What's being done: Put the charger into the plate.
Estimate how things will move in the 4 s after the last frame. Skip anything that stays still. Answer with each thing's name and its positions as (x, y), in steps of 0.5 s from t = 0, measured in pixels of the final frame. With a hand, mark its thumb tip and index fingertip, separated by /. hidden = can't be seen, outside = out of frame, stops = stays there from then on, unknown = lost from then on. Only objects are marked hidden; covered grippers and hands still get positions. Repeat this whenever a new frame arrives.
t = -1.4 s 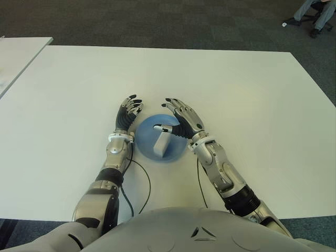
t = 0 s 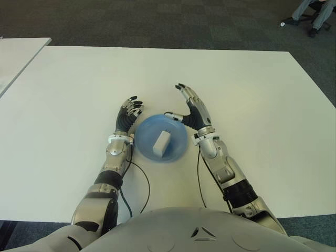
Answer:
left robot hand: (143, 106)/(136, 97) (143, 106)/(136, 97) (142, 106)/(136, 97) (142, 106)/(135, 96) (141, 106)/(135, 96) (139, 106)/(131, 95) (136, 105)/(126, 94) (134, 105)/(122, 94) (132, 104)/(120, 94)
right robot hand: (165, 114)/(176, 86) (169, 114)/(179, 90) (173, 113)/(183, 94) (177, 112)/(185, 96) (179, 107)/(183, 96) (180, 107)/(183, 96) (182, 106)/(185, 95) (185, 104)/(189, 94) (186, 103)/(192, 94)

